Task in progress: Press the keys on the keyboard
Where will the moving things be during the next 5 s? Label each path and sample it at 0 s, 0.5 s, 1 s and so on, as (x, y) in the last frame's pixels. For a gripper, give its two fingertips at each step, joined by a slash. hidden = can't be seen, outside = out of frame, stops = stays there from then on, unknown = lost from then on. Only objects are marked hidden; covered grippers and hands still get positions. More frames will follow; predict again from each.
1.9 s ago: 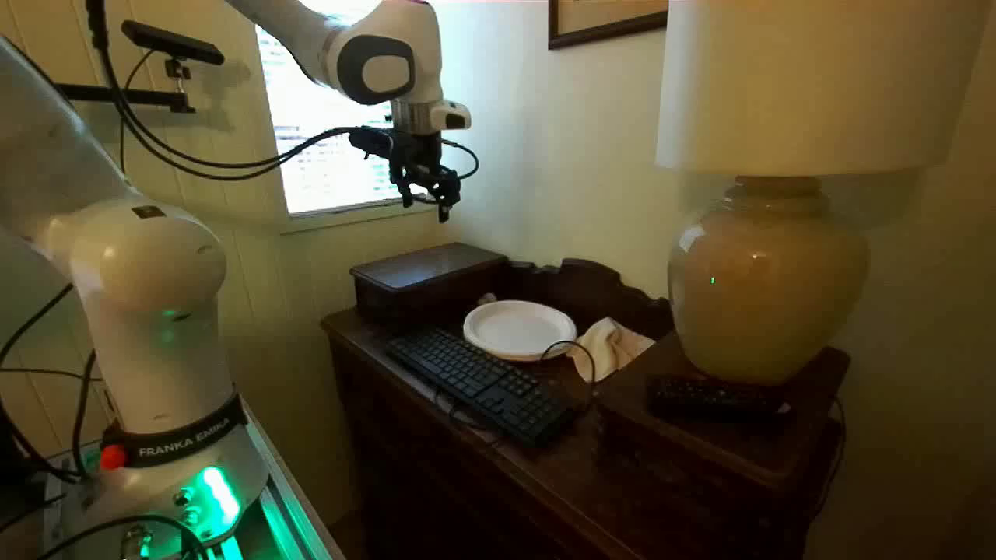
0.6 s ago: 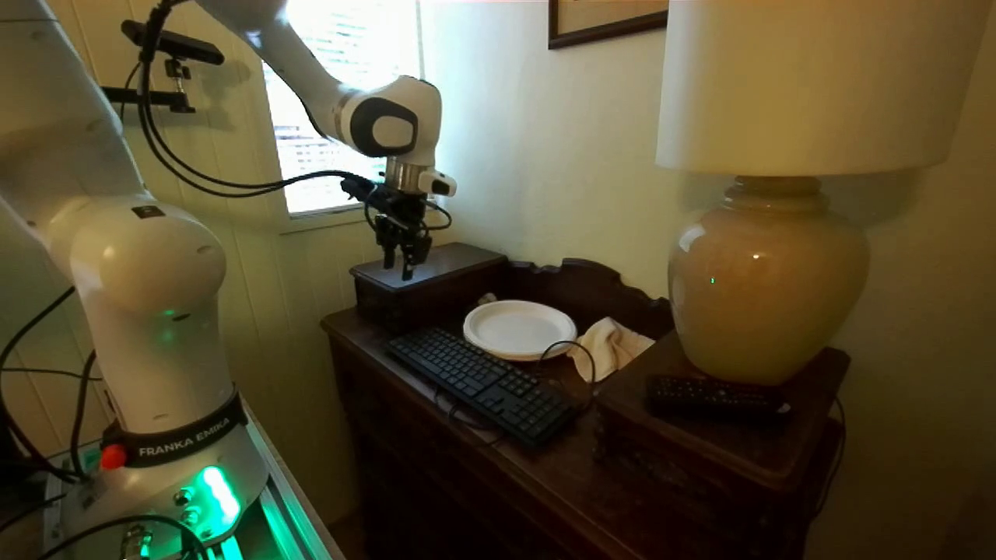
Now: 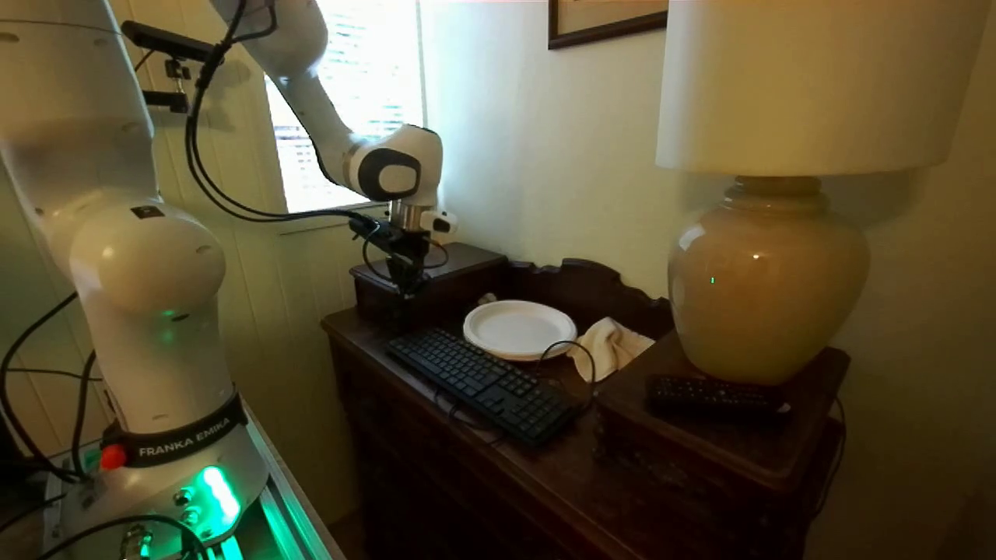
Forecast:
gripper: (405, 307)/(405, 307) (406, 313)/(405, 312) (404, 326)/(404, 326) (401, 332)/(401, 331) (406, 336)/(405, 336) (408, 338)/(408, 337) (408, 336)/(408, 335) (413, 324)/(413, 323) (422, 338)/(422, 338) (436, 341)/(436, 341) (438, 343)/(438, 342)

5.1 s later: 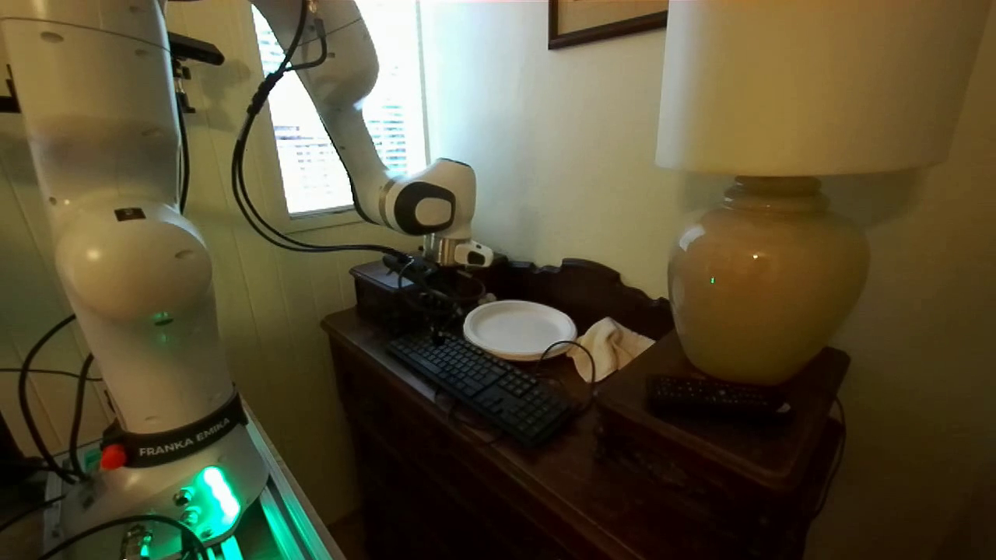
gripper: (439, 345)/(439, 344) (437, 354)/(437, 354) (438, 359)/(438, 359) (437, 355)/(437, 355) (423, 331)/(422, 331) (413, 328)/(413, 328) (411, 335)/(411, 334) stops

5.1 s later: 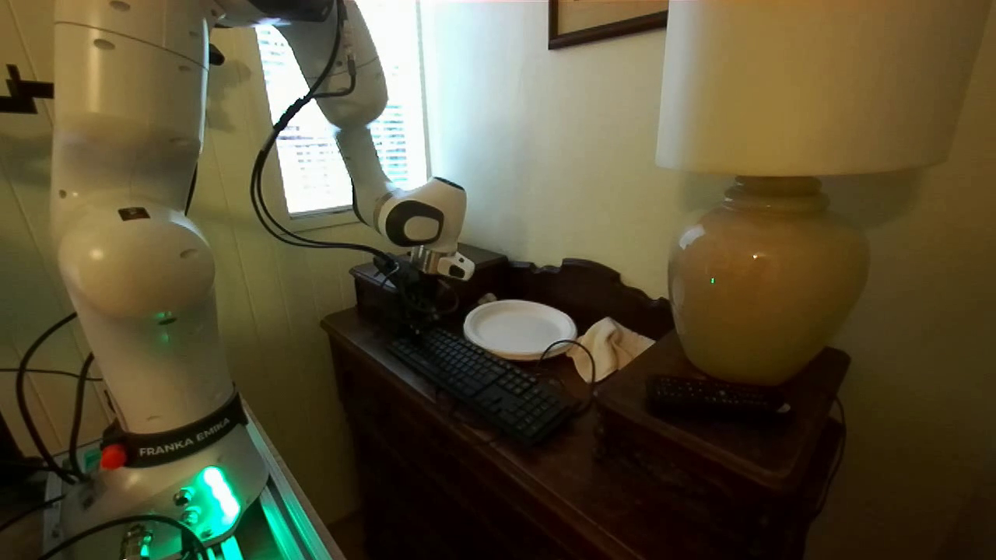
gripper: (415, 341)/(415, 340) (415, 341)/(415, 340) (416, 341)/(415, 341) (416, 341)/(415, 341) (416, 341)/(415, 341) (416, 341)/(415, 341) (418, 334)/(418, 334) (436, 333)/(436, 333) (459, 355)/(459, 355) (460, 356)/(460, 356) (471, 361)/(470, 361)

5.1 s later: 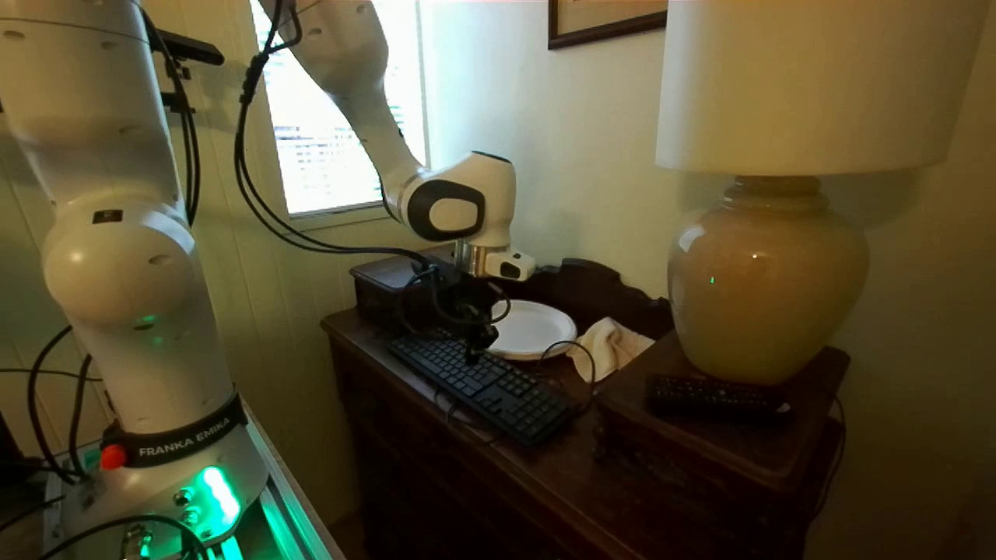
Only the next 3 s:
gripper: (472, 363)/(472, 363) (483, 372)/(482, 372) (488, 379)/(488, 379) (488, 379)/(488, 378) (482, 334)/(480, 333) (487, 270)/(472, 262) (476, 238)/(446, 233)

